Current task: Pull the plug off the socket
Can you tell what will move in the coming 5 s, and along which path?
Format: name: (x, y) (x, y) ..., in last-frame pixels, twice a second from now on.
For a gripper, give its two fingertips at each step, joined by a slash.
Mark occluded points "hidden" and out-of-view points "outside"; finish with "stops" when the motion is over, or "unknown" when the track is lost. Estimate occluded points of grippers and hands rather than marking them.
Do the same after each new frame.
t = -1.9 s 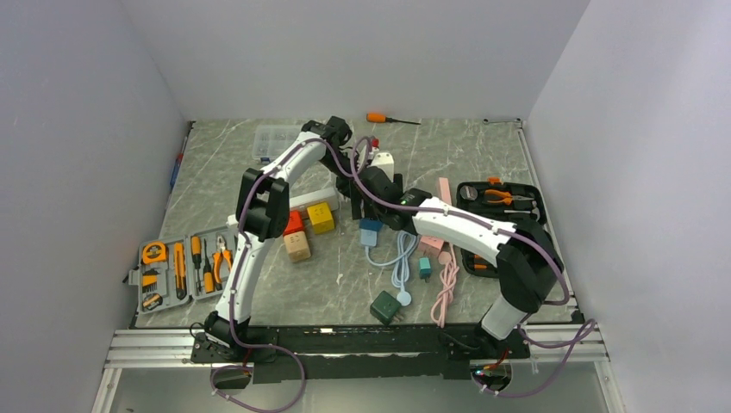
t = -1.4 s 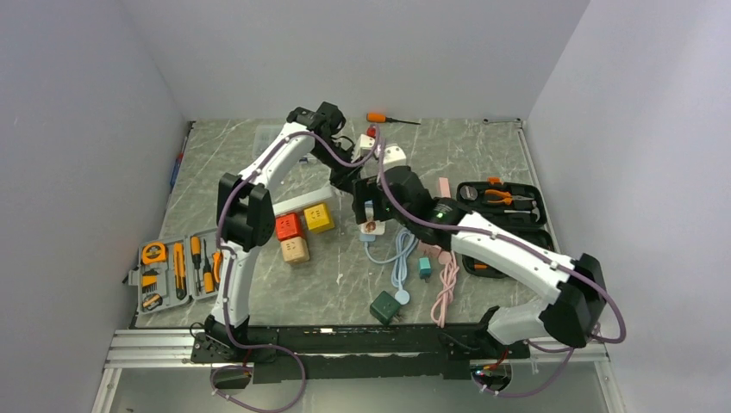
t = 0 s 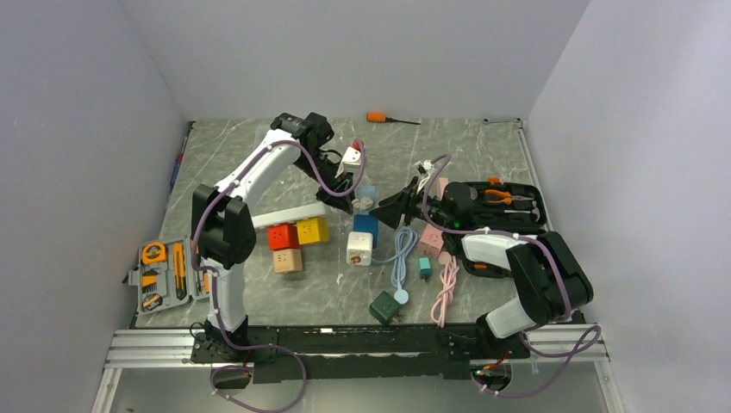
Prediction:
white cube adapter: (359, 248) (356, 246) (355, 244) (354, 245) (352, 248) (350, 253) (347, 254) stops
blue cube adapter: (365, 227) (363, 226) (362, 223) (361, 224) (360, 228) (361, 233) (359, 234) (357, 235) stops
robot's left gripper: (356, 208)/(354, 212) (353, 205)/(351, 209) (354, 202)/(352, 207) (353, 202)/(352, 207) (352, 205)/(350, 209) (356, 204)/(350, 217) (360, 205)/(355, 216) (358, 205)/(353, 217) (355, 205)/(350, 217) (353, 197)/(345, 216) (356, 213)/(350, 226)
robot's right gripper: (370, 212)/(378, 204) (365, 215)/(370, 205) (358, 210)/(361, 202) (356, 208)/(358, 201) (362, 210)/(364, 204) (362, 213)/(364, 206) (361, 214)/(364, 208) (354, 217)/(360, 207) (349, 216)/(353, 209) (353, 220)/(358, 213) (355, 220)/(360, 212)

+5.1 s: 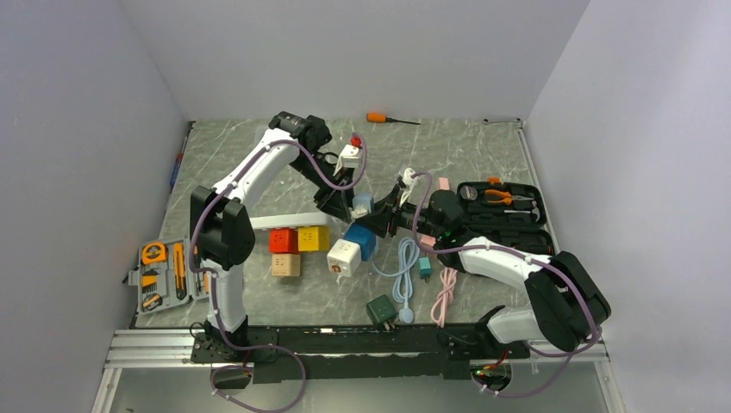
white cube adapter: (344, 258) (343, 254) (339, 252) (339, 249) (339, 248) (338, 248) (337, 250) (337, 247) (347, 233) (353, 226) (354, 230)
blue cube adapter: (360, 240) (360, 237) (359, 236) (358, 234) (357, 232) (355, 232) (353, 234) (354, 232) (364, 223) (375, 220) (375, 223)
light blue power strip: (365, 220) (367, 219) (368, 218) (368, 215) (366, 214) (364, 213) (362, 215) (362, 213) (373, 208) (385, 207) (385, 209)
yellow cube adapter: (314, 238) (315, 237) (314, 236) (314, 234) (313, 233) (312, 233) (310, 235) (309, 233) (314, 240) (310, 235) (304, 228)
beige cube adapter: (286, 265) (287, 264) (287, 264) (287, 262) (286, 261) (285, 261) (284, 262) (283, 261) (289, 264) (288, 259) (278, 252)
robot's left gripper: (357, 211)/(352, 222) (354, 216)/(353, 216) (352, 214)/(352, 215) (351, 210)/(351, 210) (352, 208)/(351, 208) (350, 209)/(350, 209) (349, 212)/(349, 213) (348, 212)/(347, 213) (349, 236)/(349, 237) (336, 201)/(336, 201) (335, 198)/(335, 199)
robot's right gripper: (355, 219)/(360, 212) (356, 219)/(362, 210) (357, 219)/(364, 208) (358, 217)/(367, 205) (357, 219)/(367, 206) (360, 213)/(365, 208) (357, 216)/(362, 211) (358, 213)/(362, 208) (381, 201)/(387, 199) (382, 204)/(388, 201) (382, 209)/(388, 206)

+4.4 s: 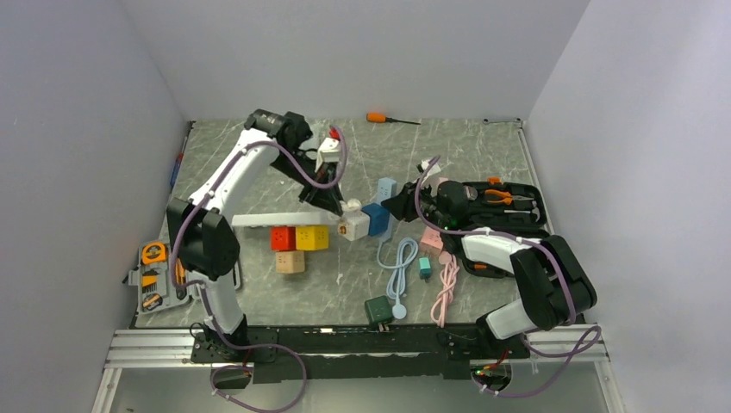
white cube adapter: (353, 225) (354, 229) (355, 233) (356, 235) (355, 227) (352, 219) (347, 217) (345, 216) stops
blue cube adapter: (375, 219) (375, 222) (375, 225) (375, 226) (376, 218) (375, 209) stops
light blue power strip: (385, 206) (385, 208) (385, 210) (386, 210) (388, 202) (387, 192) stops
white power strip: (286, 219) (277, 214) (268, 208) (261, 204) stops
red cube adapter: (283, 238) (276, 231) (268, 223) (263, 217) stops
yellow cube adapter: (312, 237) (305, 230) (299, 222) (294, 217) stops
beige cube adapter: (290, 261) (280, 254) (270, 246) (263, 241) stops
dark green cube adapter: (378, 310) (378, 310) (378, 310) (378, 310) (378, 310) (373, 309) (365, 308) (359, 307) stops
robot's left gripper: (344, 211)/(344, 212) (333, 201)/(332, 202) (338, 195)/(339, 199) (334, 183)/(344, 202) (326, 149)/(340, 171) (349, 159)/(356, 184) (360, 179)/(374, 203) (354, 181)/(375, 204) (359, 198)/(379, 221) stops
robot's right gripper: (382, 203)/(388, 200) (382, 207)/(388, 204) (383, 209)/(388, 206) (384, 210)/(390, 207) (387, 199)/(392, 196) (386, 189)/(392, 185) (383, 184)/(390, 180) (382, 183)/(389, 179) (381, 183)/(389, 179) (381, 182)/(390, 178) (369, 176)/(385, 169)

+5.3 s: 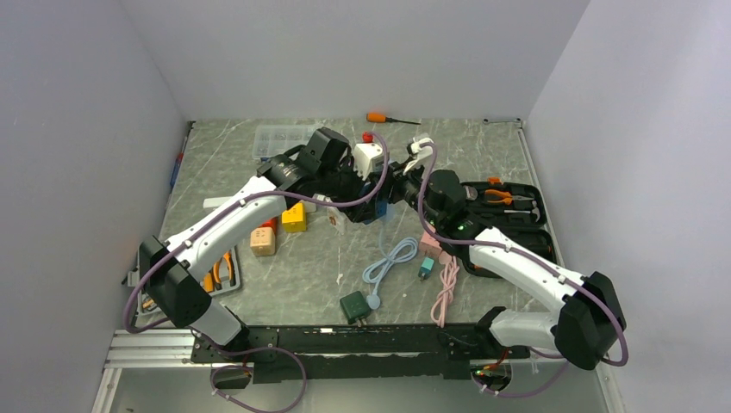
white cube adapter: (342, 214) (338, 213) (326, 205) (318, 205) (304, 213) (297, 227) (291, 236) (285, 268) (282, 278) stops
blue cube adapter: (372, 203) (370, 203) (354, 195) (345, 192) (335, 203) (329, 219) (321, 228) (309, 258) (305, 268) stops
light blue power strip: (384, 191) (382, 191) (401, 189) (398, 190) (391, 184) (385, 181) stops
robot's left gripper: (362, 200)/(376, 217) (359, 199)/(372, 216) (345, 193)/(359, 211) (339, 189)/(352, 208) (325, 202)/(335, 222) (328, 216)/(335, 236) (320, 228)/(327, 248) (294, 256)/(317, 269) (289, 232)/(313, 233) (254, 229)/(279, 239) (240, 240)/(265, 261)
robot's right gripper: (368, 174)/(378, 169) (368, 173)/(376, 169) (389, 168)/(398, 165) (385, 175)/(393, 173) (383, 167)/(397, 167) (384, 159)/(411, 158) (360, 218)/(384, 206) (346, 273)/(371, 254) (327, 286)/(348, 266) (314, 305)/(315, 304) (360, 302)/(360, 302)

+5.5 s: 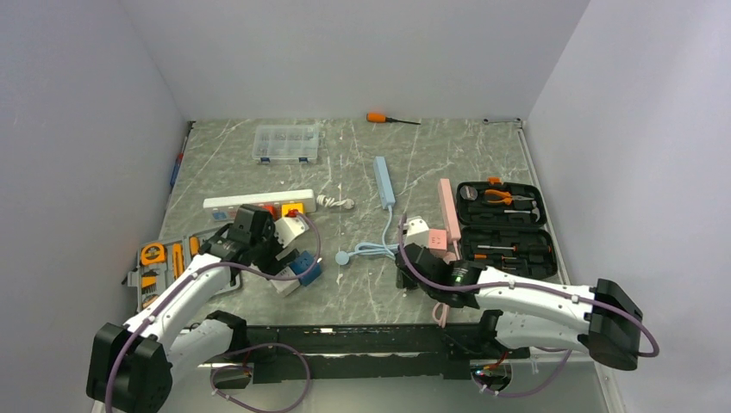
white cube adapter: (284, 281) (290, 286) (295, 291) (299, 293) (306, 295) (306, 296) (306, 296) (306, 296) (305, 297) (307, 292) (310, 289)
blue cube adapter: (305, 268) (306, 270) (308, 272) (317, 276) (326, 281) (327, 282) (327, 282) (327, 283) (327, 285) (330, 292) (332, 297)
robot's left gripper: (260, 238)/(279, 265) (274, 240)/(290, 268) (275, 234)/(292, 261) (298, 247)/(310, 276) (293, 210)/(310, 239) (225, 213)/(254, 234) (227, 225)/(255, 246) stops
robot's right gripper: (400, 267)/(401, 267) (370, 258)/(377, 254) (365, 264)/(365, 264) (385, 253)/(386, 253) (369, 236)/(379, 231) (315, 255)/(325, 244) (329, 259)/(336, 251) (338, 261)/(346, 253) (317, 256)/(324, 248) (337, 272)/(345, 263) (329, 267)/(353, 242)

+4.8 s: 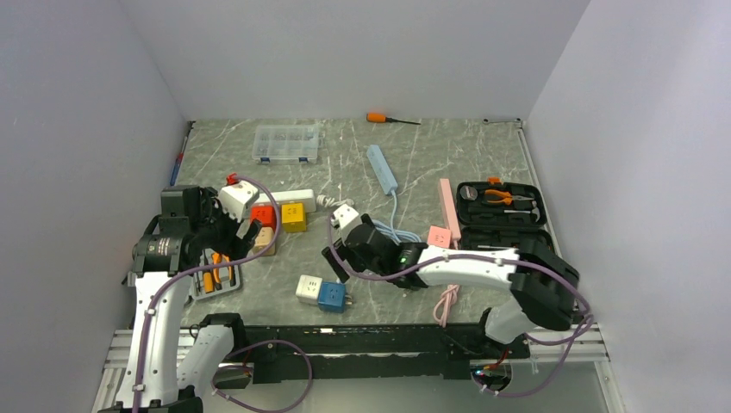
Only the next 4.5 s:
white cube adapter: (310, 289) (310, 289) (308, 289) (309, 286) (320, 264) (316, 256) (296, 254) (279, 251) (271, 252) (267, 253)
blue cube adapter: (332, 297) (331, 297) (330, 296) hidden (342, 269) (336, 270) (318, 263) (301, 258) (293, 258) (289, 259)
robot's left gripper: (224, 221)/(254, 243) (238, 225)/(265, 248) (242, 226)/(269, 250) (244, 227)/(270, 251) (249, 227)/(271, 258) (265, 238)/(275, 279) (276, 245)/(277, 282) (279, 239)/(279, 274) (280, 239)/(280, 265) (279, 243)/(279, 263)
robot's right gripper: (333, 265)/(358, 242) (326, 301)/(342, 270) (330, 310)/(343, 279) (325, 310)/(336, 284) (333, 300)/(343, 280) (332, 283)/(339, 264) (315, 279)/(321, 261) (300, 275)/(307, 258) (288, 278)/(294, 261) (287, 277)/(293, 261)

